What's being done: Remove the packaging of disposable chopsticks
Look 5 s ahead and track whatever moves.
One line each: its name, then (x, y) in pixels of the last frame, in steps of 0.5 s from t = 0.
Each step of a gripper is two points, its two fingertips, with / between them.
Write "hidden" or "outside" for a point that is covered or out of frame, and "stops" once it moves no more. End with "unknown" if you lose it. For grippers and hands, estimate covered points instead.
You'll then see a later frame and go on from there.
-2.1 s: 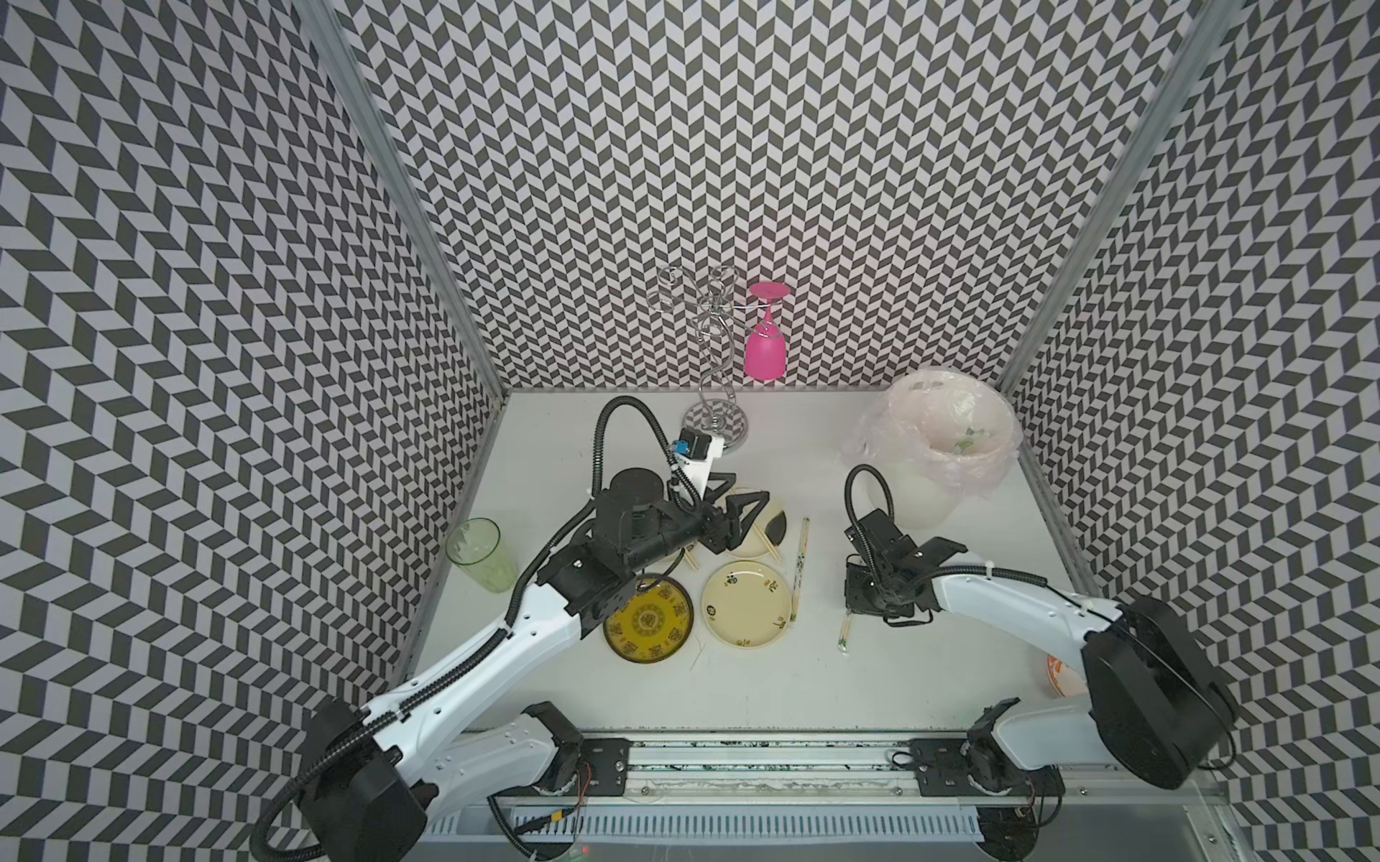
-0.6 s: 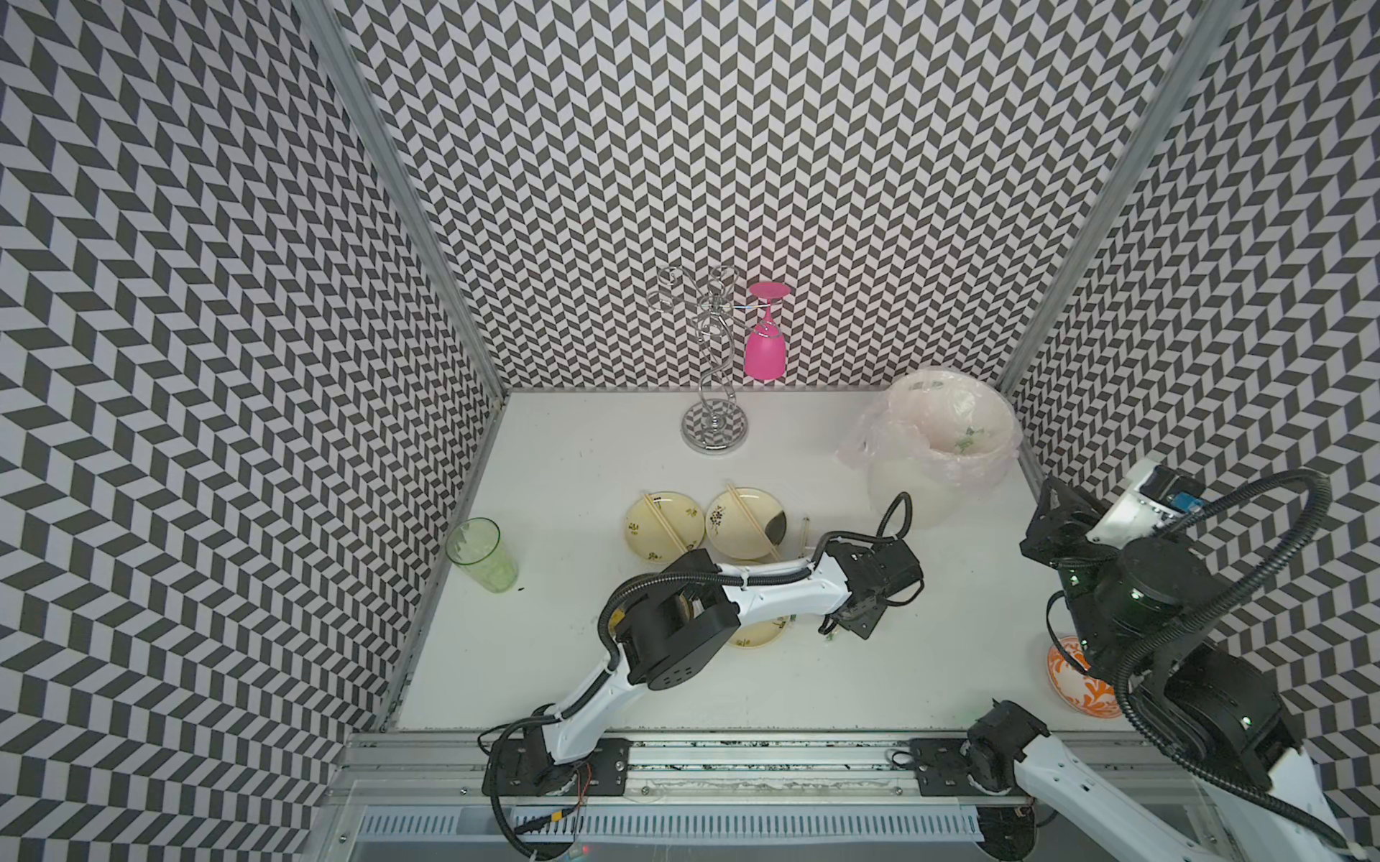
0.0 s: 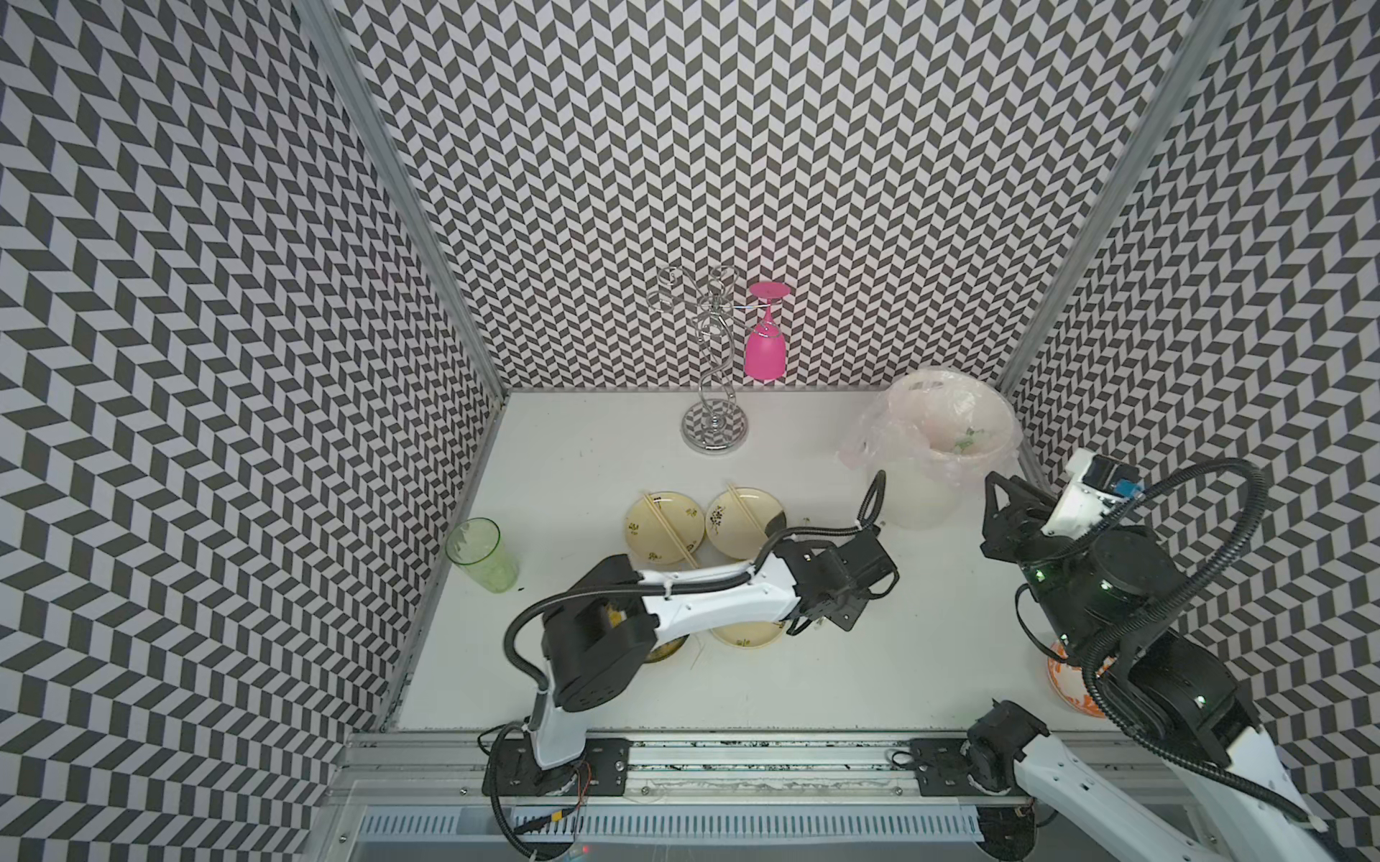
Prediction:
wooden disposable chopsticks: hidden (828, 487) (823, 523) (827, 537) (819, 537) (818, 532) (816, 513) (811, 498) (813, 510) (815, 521) (812, 526)
clear printed chopstick wrapper: hidden (828, 487) (823, 523) (827, 537) (819, 537) (818, 532) (816, 512) (811, 496) (813, 508) (815, 519) (812, 525)
robot's left gripper: (841, 593)/(843, 594) (817, 540)/(819, 542) (822, 569)/(823, 572) (826, 576)/(826, 579) (814, 572)/(814, 575) (815, 575)/(815, 578) (741, 467)/(772, 515) (775, 430)/(798, 478) (786, 443)/(797, 469) (800, 463)/(803, 472) (791, 451)/(798, 472)
robot's right gripper: (988, 474)/(1007, 478) (885, 502)/(900, 479) (828, 564)/(816, 522) (815, 572)/(802, 537) (808, 566)/(800, 540) (801, 561)/(798, 554) (807, 502)/(807, 498) (801, 517)/(803, 514) (806, 530)/(807, 527) stops

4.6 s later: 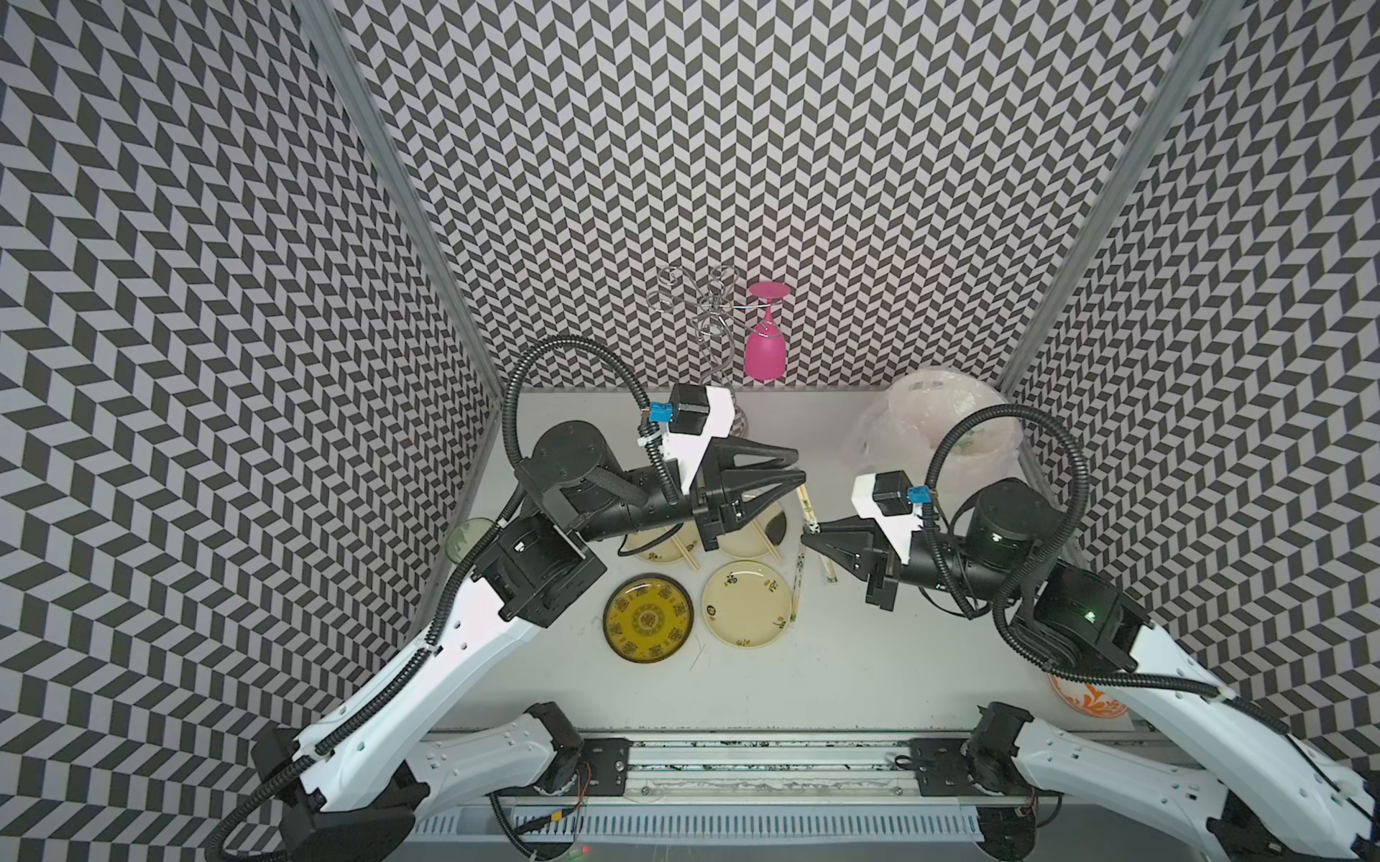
wooden disposable chopsticks: (815, 524) (811, 527) (807, 530) (803, 538) (806, 546) (810, 533) (803, 520) (795, 529) (790, 533) stops
clear printed chopstick wrapper: (815, 522) (811, 526) (807, 530) (803, 538) (806, 546) (810, 532) (803, 518) (795, 526) (790, 531) stops
robot's left gripper: (797, 455)/(804, 475) (793, 454)/(800, 474) (799, 463)/(799, 465) (785, 455)/(786, 456) (787, 472)/(788, 474) (808, 518)/(810, 519) (737, 461)/(774, 499) (764, 440)/(783, 474) (764, 436)/(770, 449) (773, 450)/(773, 451) (793, 445)/(794, 447)
robot's right gripper: (802, 537)/(803, 533) (802, 538)/(803, 534) (801, 539)/(802, 535) (787, 556)/(787, 553) (798, 549)/(798, 548) (796, 521)/(796, 520) (800, 512)/(800, 510) (785, 539)/(785, 536) (779, 548)/(780, 546) (780, 548)/(780, 545) (762, 541)/(762, 539)

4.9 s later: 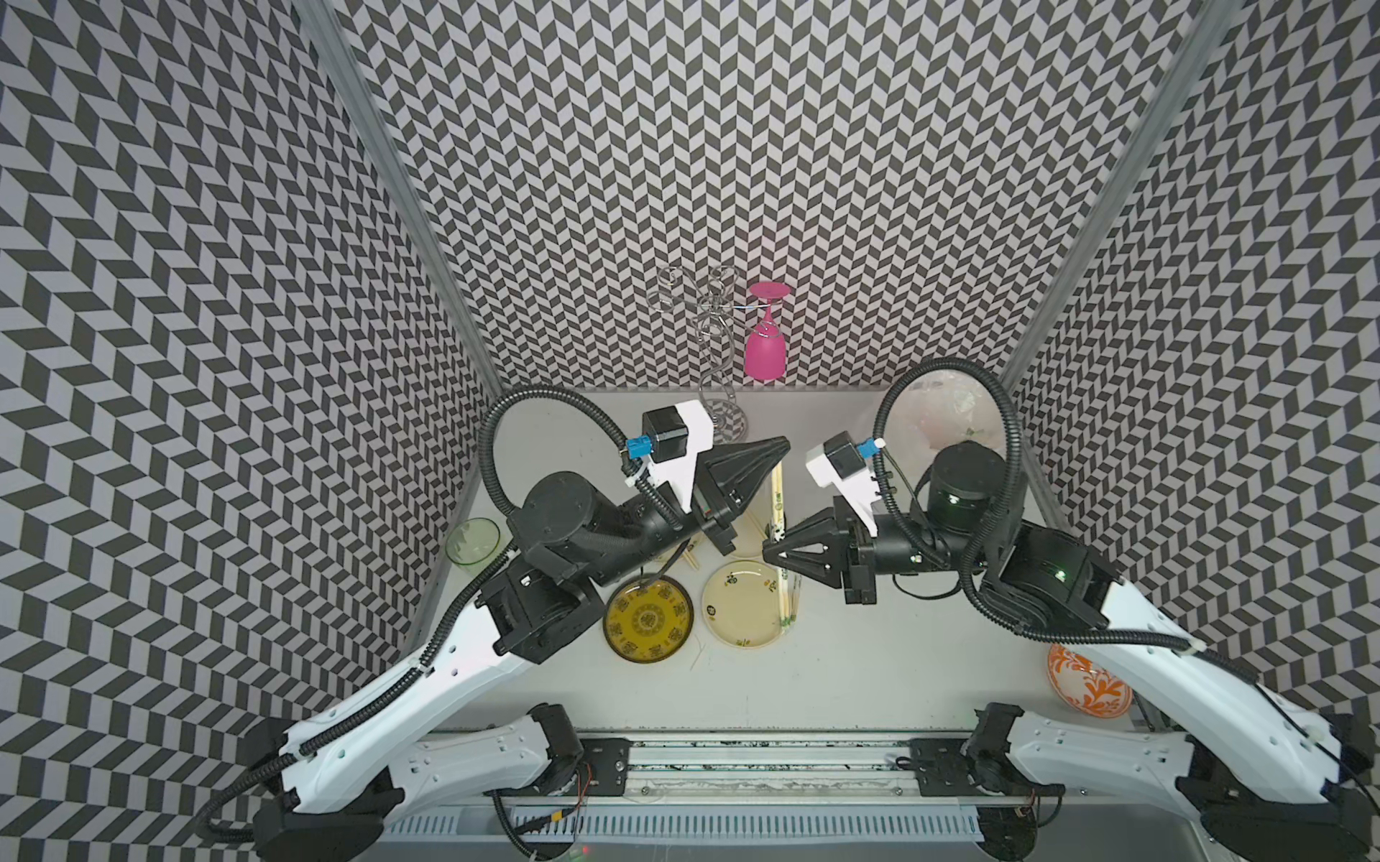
wooden disposable chopsticks: (781, 539) (798, 516) (816, 493) (830, 475) (831, 481) (837, 494) (845, 495) (829, 493) (804, 491) (783, 478) (767, 497)
clear printed chopstick wrapper: (781, 539) (798, 516) (816, 493) (830, 475) (831, 481) (837, 494) (845, 495) (830, 492) (809, 485) (785, 474) (768, 492)
robot's left gripper: (792, 449)/(793, 450) (774, 461)/(775, 462) (827, 484)/(828, 485) (809, 526)/(810, 528) (747, 483)/(780, 529) (790, 518)/(802, 540) (759, 509)/(773, 539) (801, 544)/(801, 547) (792, 551)/(793, 554) (782, 538)/(783, 541) (767, 562)/(768, 564)
robot's right gripper: (766, 545)/(766, 543) (804, 511)/(804, 510) (763, 539)/(763, 538) (828, 465)/(828, 464) (820, 477)/(820, 474) (824, 497)/(824, 494) (829, 500)/(829, 497) (813, 509)/(813, 506) (773, 519)/(773, 516) (767, 565)/(780, 500) (800, 431)/(837, 376)

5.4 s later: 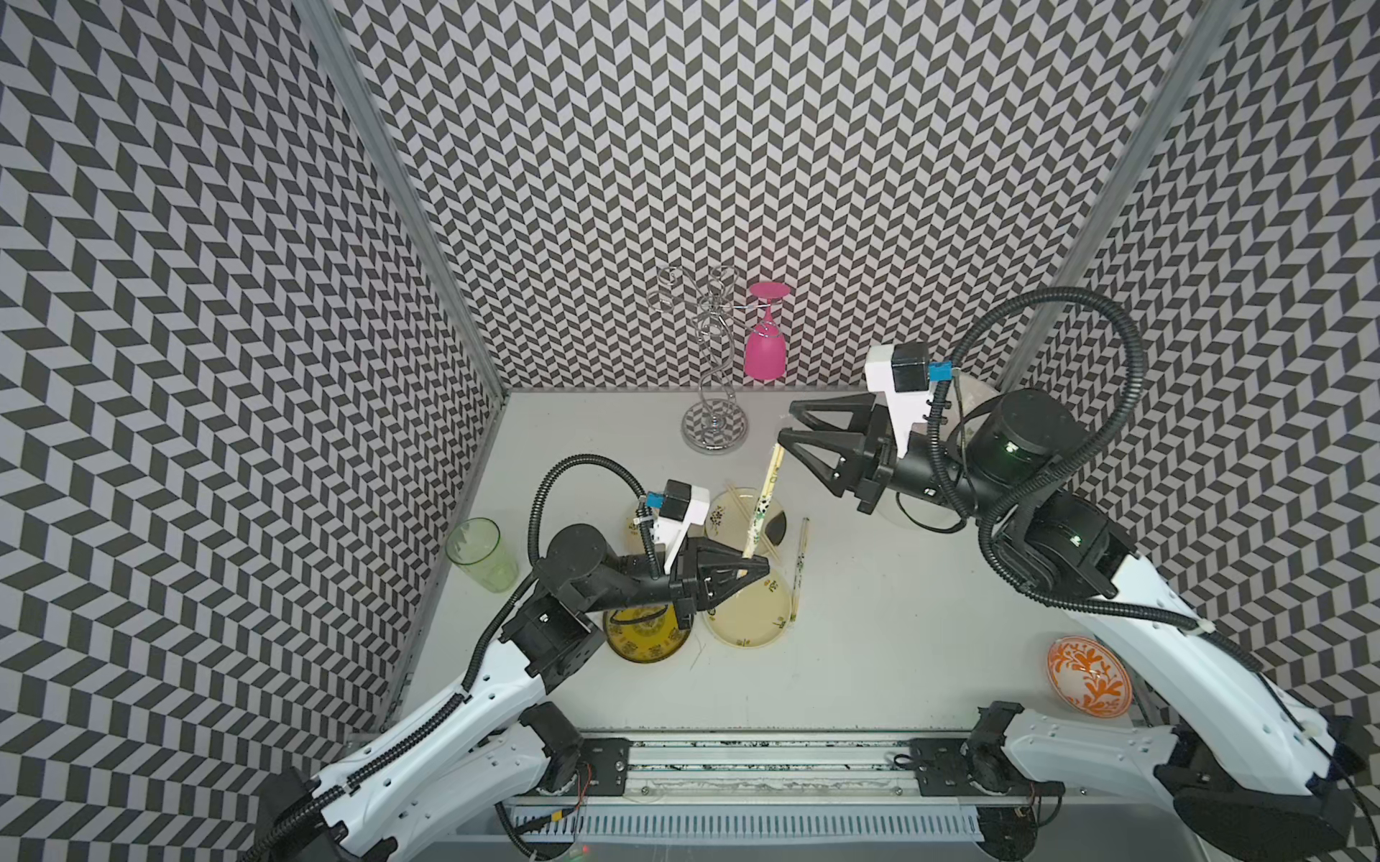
wooden disposable chopsticks: (765, 500) (770, 500) (778, 494) (785, 489) (789, 489) (791, 491) (785, 509) (789, 489) (788, 486) (786, 481) (789, 473)
clear printed chopstick wrapper: (768, 496) (772, 496) (780, 488) (788, 483) (791, 483) (796, 481) (815, 442) (824, 414) (847, 365) (842, 346) (839, 349)
robot's right gripper: (781, 433)/(791, 408) (780, 425)/(780, 423) (804, 399)/(805, 398) (812, 395)/(813, 393) (817, 395)/(818, 393) (824, 388)/(825, 386) (848, 356)/(849, 355) (850, 350)/(851, 348) (833, 416)/(847, 367) (777, 480)/(775, 450) (782, 447)/(782, 445)

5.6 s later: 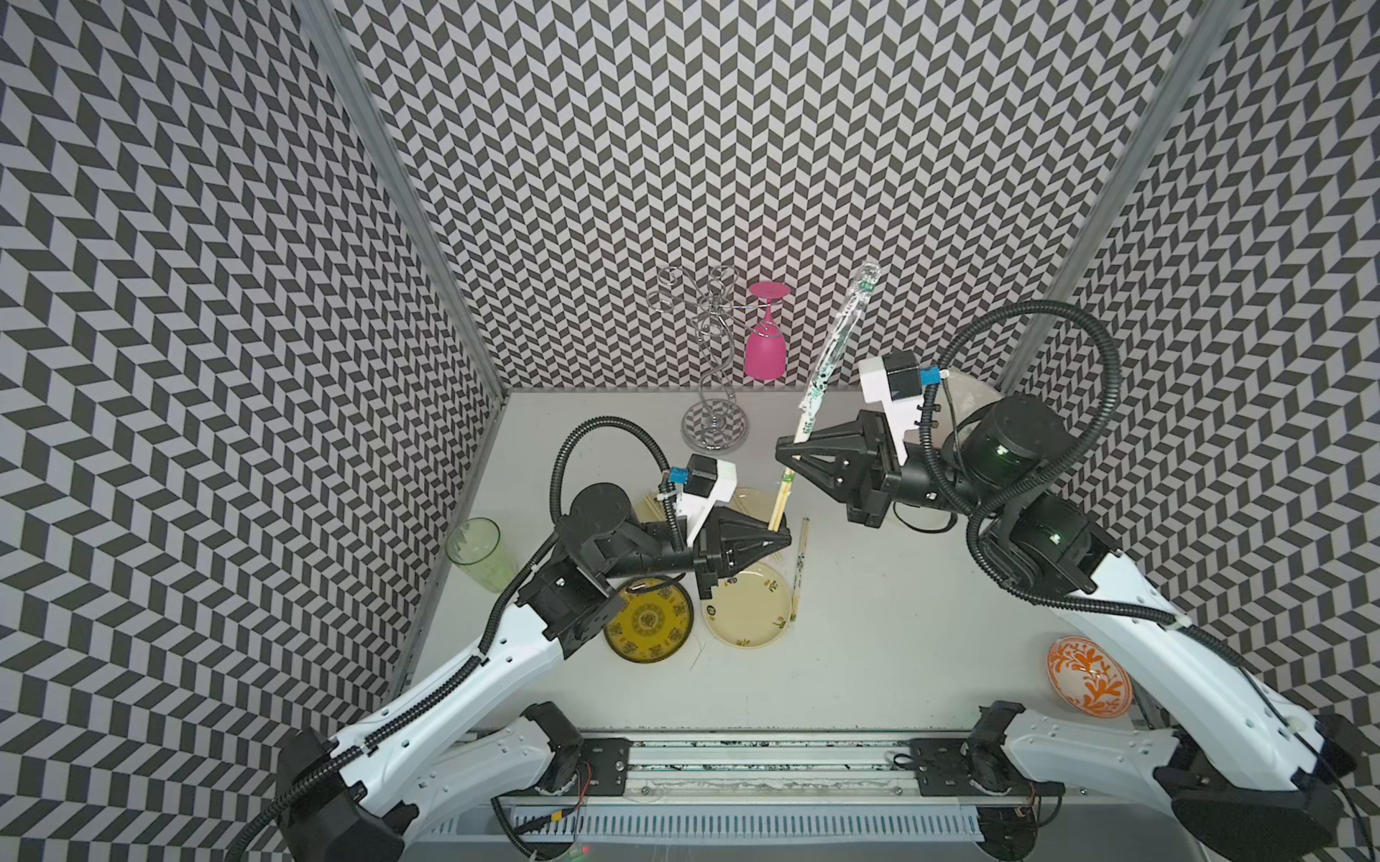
wooden disposable chopsticks: (793, 463) (792, 471) (791, 478) (779, 500) (772, 497) (764, 489) (737, 491) (724, 489) (722, 487) (703, 518) (680, 569)
clear printed chopstick wrapper: (834, 353) (836, 367) (837, 381) (923, 332) hidden hidden (955, 373) (949, 409) (957, 440) hidden hidden
robot's left gripper: (788, 534)/(789, 536) (788, 537)/(789, 541) (783, 553)/(784, 556) (777, 559)/(777, 562) (772, 555)/(773, 558) (769, 546)/(769, 548) (746, 557)/(748, 559) (738, 551)/(739, 552) (736, 549)/(738, 550) (724, 571)/(725, 571) (689, 623)/(690, 621)
robot's right gripper: (777, 452)/(777, 449) (810, 408)/(821, 363) (817, 368)/(818, 366) (966, 301)/(969, 301) (995, 369)/(996, 369) (961, 402)/(995, 406) (938, 367)/(1000, 376) (926, 379)/(978, 399) (971, 383)/(987, 424) (950, 344)/(952, 381) (829, 365)/(848, 378)

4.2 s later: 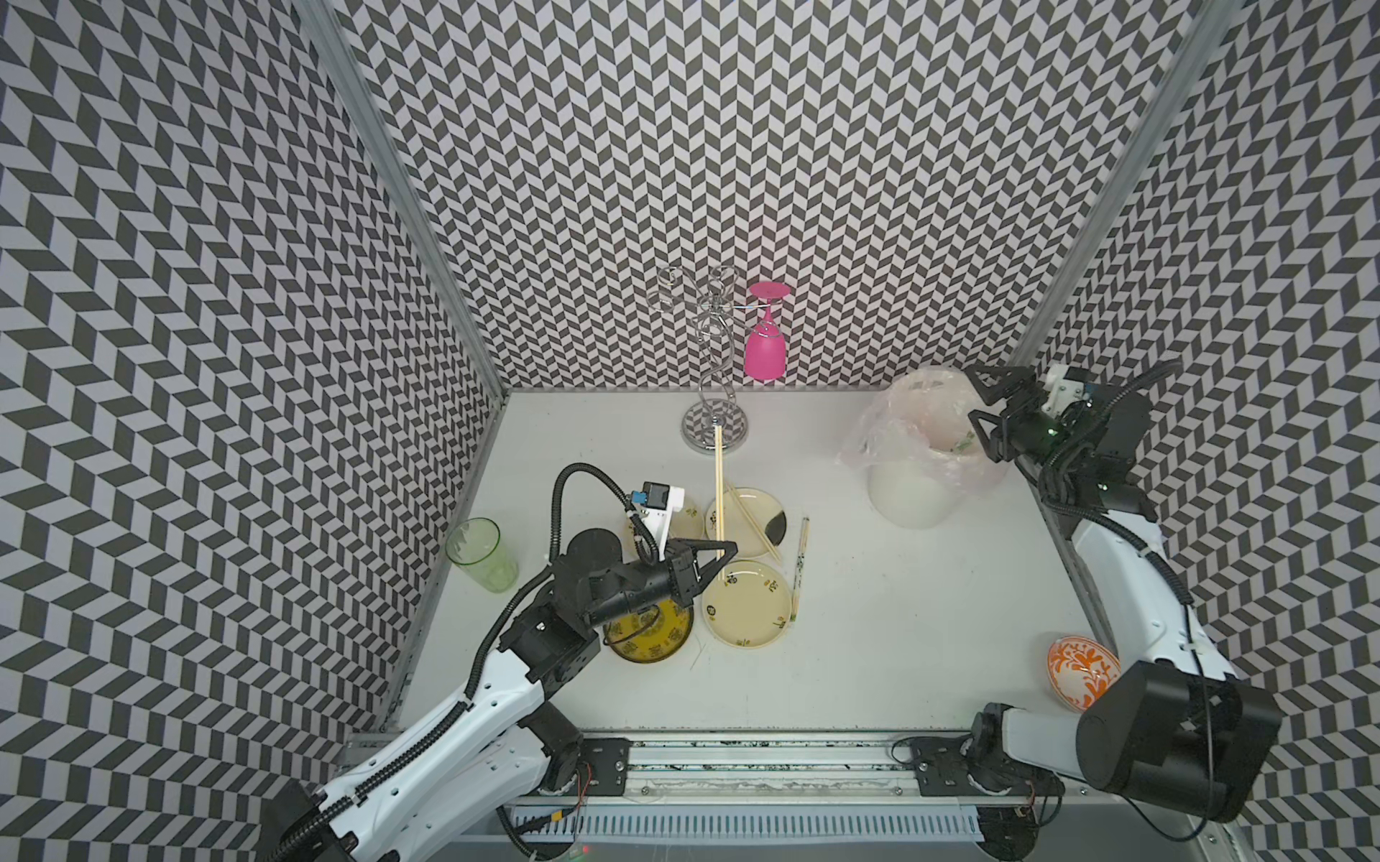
wooden disposable chopsticks: (718, 485) (695, 535) (672, 586) (665, 589) (664, 564) (662, 546) (678, 529) (659, 590) (650, 617) (653, 623) (655, 627)
robot's left gripper: (735, 547)/(736, 548) (706, 600)/(707, 599) (690, 622)/(690, 620) (691, 626)/(691, 624) (694, 590)/(695, 589) (696, 589)/(696, 588) (672, 586)/(686, 571) (618, 467)/(673, 459) (589, 465)/(650, 462) stops
robot's right gripper: (968, 368)/(971, 411) (906, 328)/(915, 352) (820, 383)/(840, 396) (737, 452)/(749, 455) (678, 555)/(691, 554) (659, 575)/(662, 574) (665, 551)/(666, 551) (657, 594)/(659, 594) (644, 633)/(645, 632) (649, 645)/(658, 642) (643, 640)/(661, 634)

